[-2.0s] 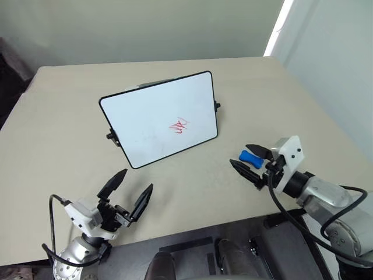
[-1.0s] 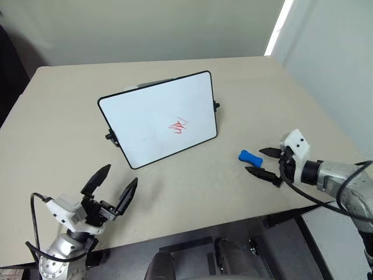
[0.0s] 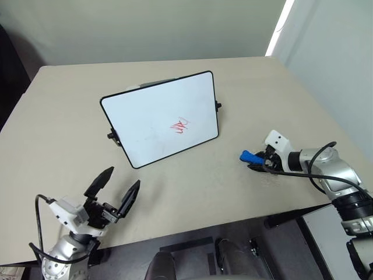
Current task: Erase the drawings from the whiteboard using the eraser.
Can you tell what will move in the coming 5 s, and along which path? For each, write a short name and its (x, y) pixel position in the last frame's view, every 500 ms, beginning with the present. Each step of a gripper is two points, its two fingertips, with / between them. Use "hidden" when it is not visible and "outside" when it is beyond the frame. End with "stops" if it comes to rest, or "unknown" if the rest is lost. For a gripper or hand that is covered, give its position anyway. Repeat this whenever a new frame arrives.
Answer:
blue bone-shaped eraser: (252, 159) (240, 152) (214, 124) (186, 121) (183, 125) (188, 134) (190, 124) (189, 136) (186, 111) (185, 138) (181, 123)
right gripper: (247, 166)/(254, 155) (237, 154)/(242, 149) (210, 125)/(216, 123) (183, 122)/(189, 119) (183, 125)/(188, 122) (186, 135)/(191, 131) (189, 126)/(193, 121) (187, 137)/(192, 133) (185, 113)/(189, 108) (183, 139)/(188, 135) (179, 124)/(184, 120)

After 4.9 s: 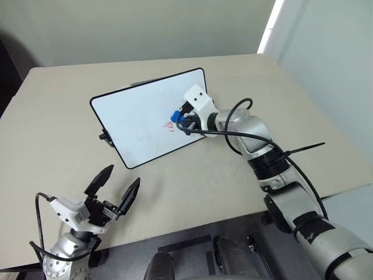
blue bone-shaped eraser: (182, 122) (179, 126) (174, 120) (173, 128) (176, 128) (178, 129) (174, 131) (172, 134) (175, 132) (198, 122) (182, 126)
left gripper: (114, 164)/(140, 177) (114, 165)/(140, 178) (114, 165)/(140, 178) (114, 165)/(140, 178) (114, 165)/(140, 178) (115, 166)/(140, 178) (114, 166)/(140, 178) (114, 166)/(140, 178) (115, 166)/(140, 178) (115, 166)/(141, 178) (121, 166)/(147, 180)
right gripper: (180, 123)/(185, 119) (177, 128)/(182, 123) (172, 122)/(177, 117) (171, 131)/(176, 126) (174, 131)/(179, 126) (177, 131)/(182, 127) (173, 133)/(178, 128) (171, 136)/(175, 131) (173, 135)/(178, 130) (196, 124)/(201, 119) (180, 129)/(185, 124)

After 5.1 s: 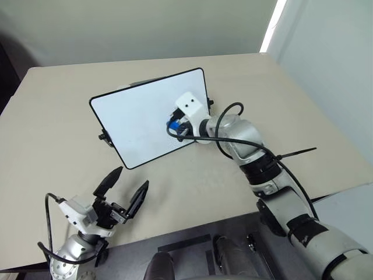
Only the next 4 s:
blue bone-shaped eraser: (177, 128) (166, 126) (192, 129) (216, 132) (244, 139) (261, 155) (249, 155) (252, 149) (249, 138)
left gripper: (122, 166)/(149, 180) (120, 166)/(146, 179) (117, 166)/(143, 178) (121, 167)/(147, 181) (125, 168)/(151, 183) (131, 170)/(156, 185) (135, 171)/(160, 187) (131, 171)/(156, 187) (131, 167)/(156, 183)
right gripper: (175, 131)/(180, 126) (164, 128)/(168, 123) (190, 132)/(195, 127) (214, 134)/(220, 129) (241, 141)/(247, 135) (247, 159)/(262, 153) (238, 163)/(253, 155) (240, 155)/(255, 149) (238, 144)/(254, 139)

